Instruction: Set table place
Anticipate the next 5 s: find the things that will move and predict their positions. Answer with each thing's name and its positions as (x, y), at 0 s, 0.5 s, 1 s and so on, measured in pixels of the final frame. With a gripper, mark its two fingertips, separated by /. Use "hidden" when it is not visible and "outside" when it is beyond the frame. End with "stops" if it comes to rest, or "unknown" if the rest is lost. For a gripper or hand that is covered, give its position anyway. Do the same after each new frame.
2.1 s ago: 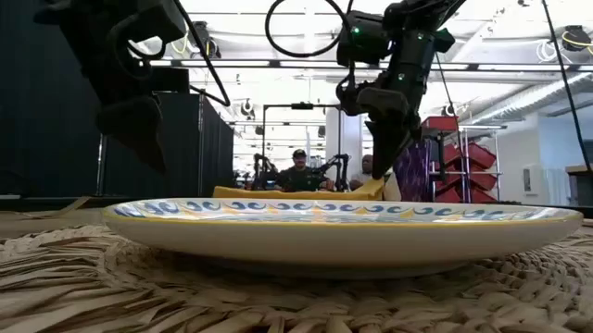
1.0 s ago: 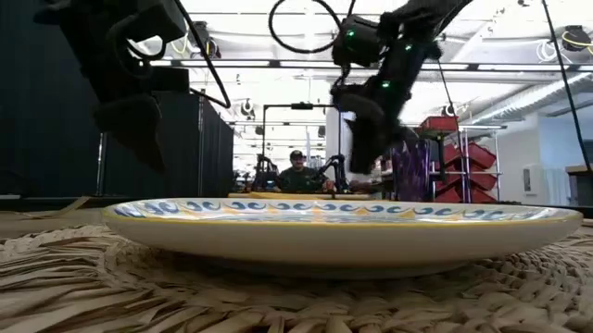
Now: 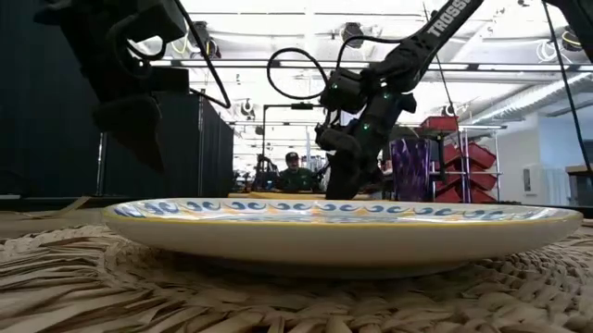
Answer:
right gripper: (325, 206)/(340, 206) (331, 209)/(345, 209) (335, 209)/(347, 209) (328, 199)/(336, 198) (331, 196)/(337, 196) (313, 186)/(326, 190) (320, 203)/(333, 205) (330, 207)/(340, 208) (330, 203)/(339, 203) (328, 196)/(336, 196) (325, 190)/(333, 189)

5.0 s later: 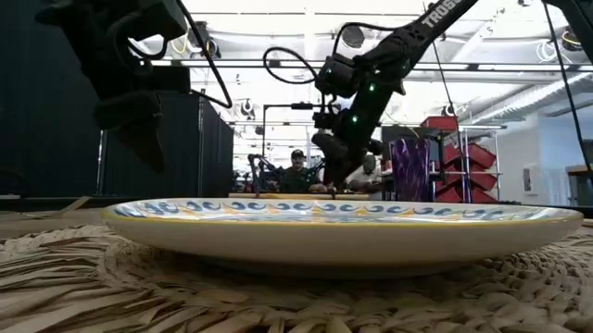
left gripper: (163, 173)/(165, 169) (192, 157)/(195, 153) (223, 147)/(227, 143) (258, 165)/(264, 160) (268, 187)/(279, 181) (260, 200)/(278, 195) (255, 207)/(274, 203) (248, 209)/(268, 206) stops
right gripper: (325, 190)/(333, 189) (336, 189)/(345, 188) (347, 183)/(358, 185) (361, 161)/(375, 174) (359, 161)/(370, 173) (352, 153)/(362, 166) (354, 154)/(363, 167) (356, 190)/(370, 198) (351, 198)/(366, 206) (353, 195)/(368, 204) (352, 210)/(365, 214)

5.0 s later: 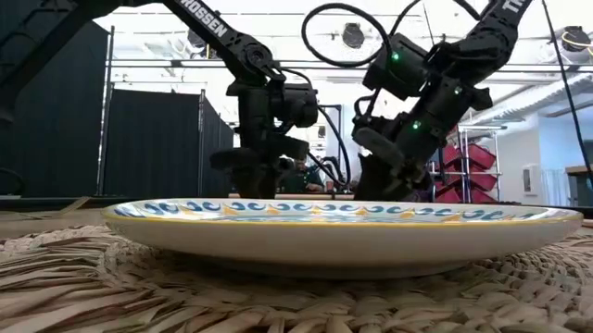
yellow cloth napkin: hidden hidden hidden hidden (248, 120) (221, 105) (232, 136) (248, 140) (294, 171) (296, 188) (296, 188)
left gripper: (250, 209)/(271, 206) (258, 209)/(262, 207) (245, 167)/(249, 164) (231, 124)/(235, 121) (211, 87)/(216, 84) (186, 58)/(192, 55) (183, 67)/(192, 66) (140, 80)/(159, 83) (141, 80)/(158, 82) (144, 82)/(161, 83) (158, 96)/(175, 97)
right gripper: (352, 210)/(365, 214) (359, 210)/(362, 212) (337, 163)/(341, 165) (315, 117)/(319, 119) (300, 87)/(304, 90) (290, 75)/(294, 79) (294, 86)/(297, 90) (292, 71)/(296, 75) (313, 122)/(317, 123) (305, 159)/(312, 163) (311, 143)/(320, 153)

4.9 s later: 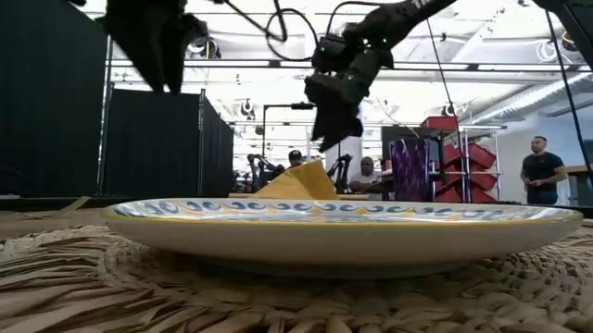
yellow cloth napkin: (296, 188) (296, 189) (296, 190) (296, 190) (296, 190) (296, 190) (296, 190) (296, 190) (295, 181) (289, 143) (263, 82)
left gripper: (158, 93)/(176, 94) (154, 109)/(172, 108) (150, 125)/(168, 121) (216, 123)/(229, 118) (282, 121)/(290, 116) (302, 154)/(309, 140) (300, 163)/(307, 152) (304, 179)/(302, 171) (303, 173)/(300, 167) (308, 108)/(304, 102) (291, 26)/(286, 20)
right gripper: (311, 141)/(321, 152) (309, 153)/(316, 159) (308, 165)/(311, 166) (355, 122)/(359, 124) (403, 80)/(406, 81) (423, 108)/(427, 111) (419, 102)/(423, 105) stops

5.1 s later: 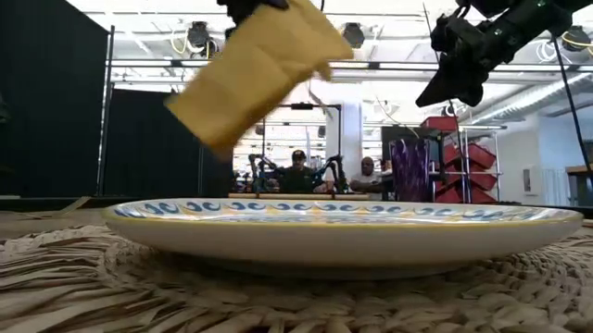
yellow cloth napkin: (257, 68) (227, 188) (241, 197) (250, 194) (248, 199) (248, 199) (248, 199) (248, 199) (255, 198) stops
left gripper: (286, 8)/(282, 3) (256, 180)/(252, 176) (250, 201)/(248, 196) (255, 188)/(255, 184) (239, 173)/(243, 171) (208, 175)/(212, 172) (203, 194)/(209, 191) (199, 207)/(213, 205) (203, 210)/(210, 208) (208, 210)/(212, 208) (213, 210)/(216, 208)

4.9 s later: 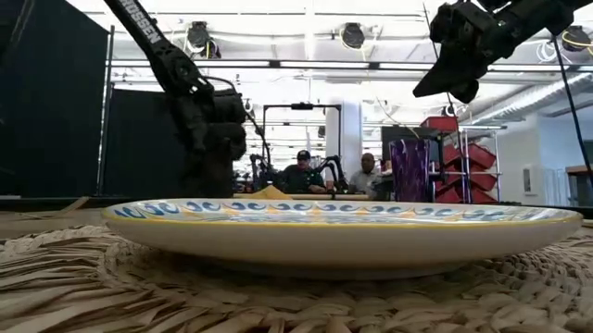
yellow cloth napkin: (258, 198) (259, 197) (193, 190) (127, 183) (61, 177) (61, 184) (61, 191) (61, 199) stops
left gripper: (211, 210)/(215, 208) (218, 209)/(221, 207) (175, 185)/(179, 183) (133, 160)/(137, 158) (90, 136)/(95, 133) (80, 145)/(94, 143) (71, 154)/(94, 154) (61, 164)/(94, 164) outside outside outside
right gripper: (413, 93)/(417, 96) (412, 93)/(416, 96) (416, 96)/(419, 99) (419, 98)/(423, 102) (423, 100)/(426, 105) (386, 104)/(389, 112) (350, 108)/(353, 119) (314, 112)/(316, 126) (240, 132)/(244, 144) (167, 151)/(172, 163) (105, 192)/(110, 197)

